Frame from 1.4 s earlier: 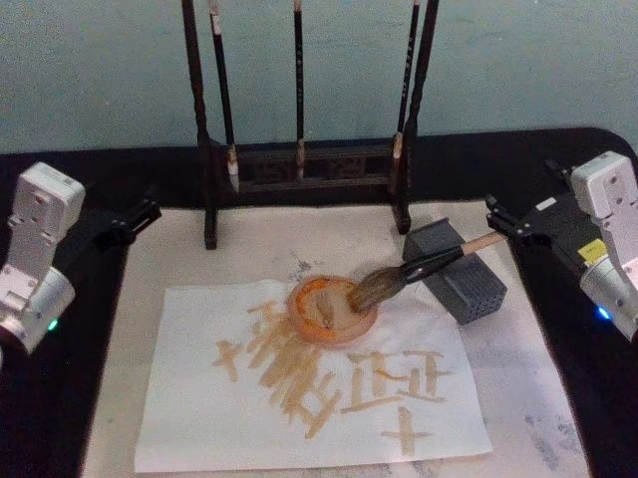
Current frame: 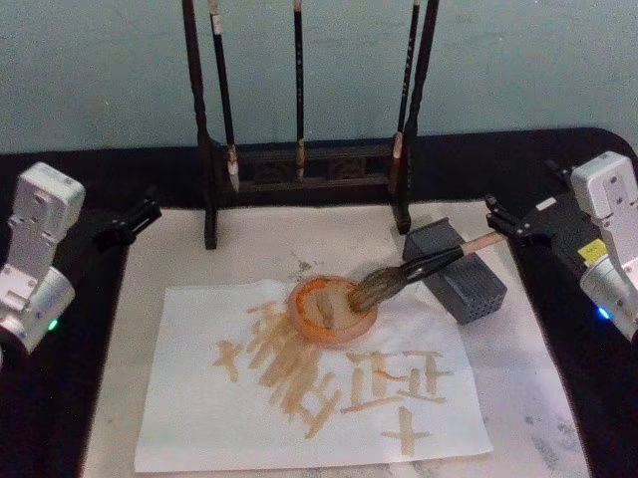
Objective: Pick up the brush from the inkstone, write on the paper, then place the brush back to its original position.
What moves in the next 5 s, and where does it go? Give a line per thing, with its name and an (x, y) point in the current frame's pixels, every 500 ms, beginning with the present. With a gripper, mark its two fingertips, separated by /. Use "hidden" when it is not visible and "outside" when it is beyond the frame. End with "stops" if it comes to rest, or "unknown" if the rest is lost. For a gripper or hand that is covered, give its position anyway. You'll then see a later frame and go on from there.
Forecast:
robot's right gripper: (491, 203)/(549, 171) (489, 203)/(546, 171) (495, 219)/(555, 190) (504, 240)/(564, 219) (505, 244)/(561, 235) (508, 244)/(550, 250) (495, 232)/(527, 245) (495, 223)/(519, 242) (504, 219)/(522, 244) (505, 211)/(517, 241) (506, 211)/(516, 243)

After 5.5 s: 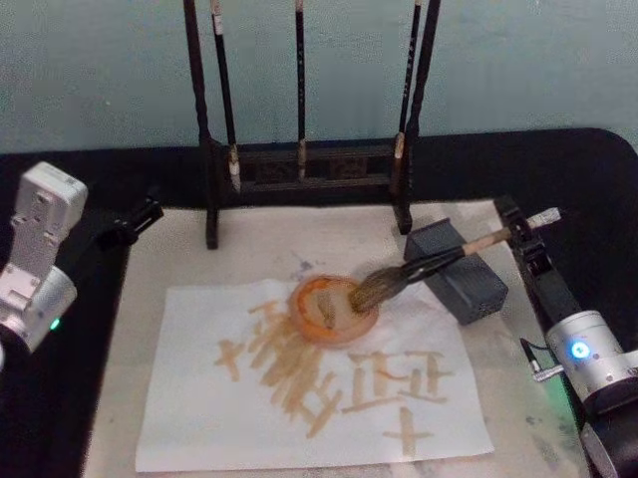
large calligraphy brush: (445, 259) (445, 259) (445, 259) (445, 259) (443, 257) (441, 255) (414, 249) (386, 244) (363, 248) (339, 273) (317, 297)
robot's right gripper: (503, 206)/(512, 239) (498, 202)/(509, 235) (499, 205)/(508, 232) (502, 215)/(506, 225) (504, 218)/(505, 223) (500, 214)/(503, 220) (458, 191)/(463, 194) (416, 177)/(422, 178) (375, 179)/(382, 176) (322, 212)/(330, 204) (289, 252)/(295, 241)

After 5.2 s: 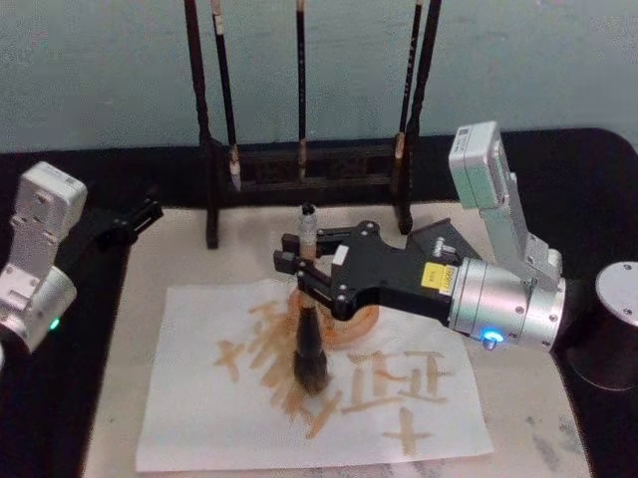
large calligraphy brush: (309, 307) (297, 312) (303, 320) (324, 316) (336, 303) (304, 296) (285, 310) (293, 320) (310, 314) (328, 301) (346, 287)
robot's right gripper: (279, 260)/(285, 249) (270, 266)/(276, 255) (283, 269)/(288, 259) (309, 263)/(315, 253) (319, 251)/(326, 241) (286, 246)/(292, 234) (263, 262)/(269, 251) (276, 272)/(281, 262) (301, 267)/(307, 257) (331, 258)/(337, 248) (335, 237)/(341, 227)

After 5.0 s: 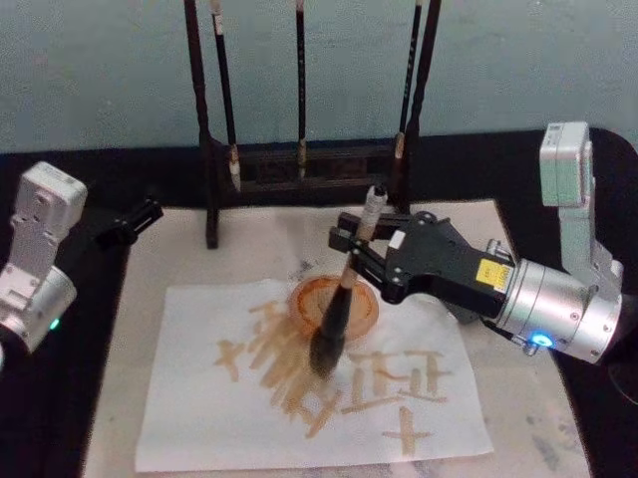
large calligraphy brush: (346, 287) (303, 309) (303, 323) (323, 320) (339, 305) (336, 275) (338, 235) (359, 217) (377, 210) (390, 216) (397, 224)
robot's right gripper: (335, 237)/(341, 227) (290, 257)/(296, 246) (287, 274)/(292, 264) (312, 270)/(318, 260) (333, 254)/(339, 244) (331, 220)/(338, 210) (344, 170)/(350, 162) (374, 147)/(380, 141) (399, 145)/(404, 142) (417, 153)/(422, 151) (426, 163)/(430, 163)

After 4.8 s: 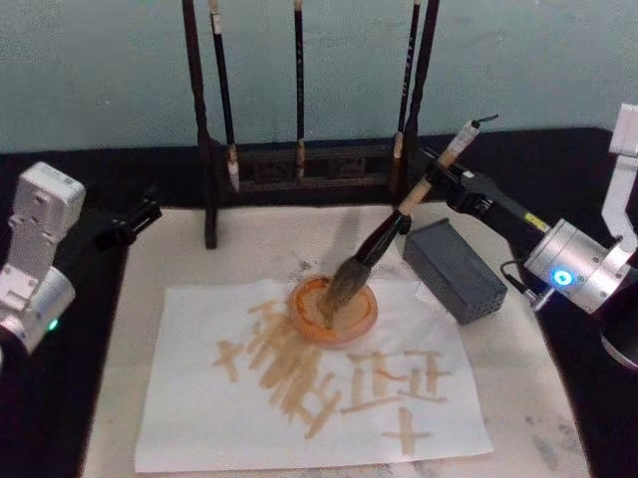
large calligraphy brush: (396, 221) (398, 229) (399, 238) (402, 244) (403, 248) (403, 250) (403, 251) (403, 252) stops
robot's right gripper: (422, 160)/(426, 159) (430, 169)/(434, 170) (436, 179)/(439, 180) (441, 188)/(445, 190) (445, 197)/(449, 199) (447, 204)/(451, 206) (448, 205)/(452, 207) (441, 201)/(453, 209) (450, 204)/(472, 218) (459, 209)/(483, 224) (471, 222)/(505, 231)

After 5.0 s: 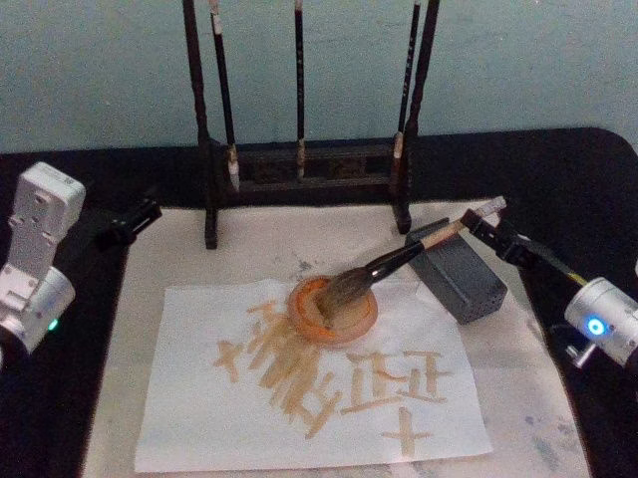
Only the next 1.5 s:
robot's right gripper: (471, 222)/(505, 231) (457, 239)/(503, 229) (430, 230)/(481, 205) (441, 226)/(494, 199)

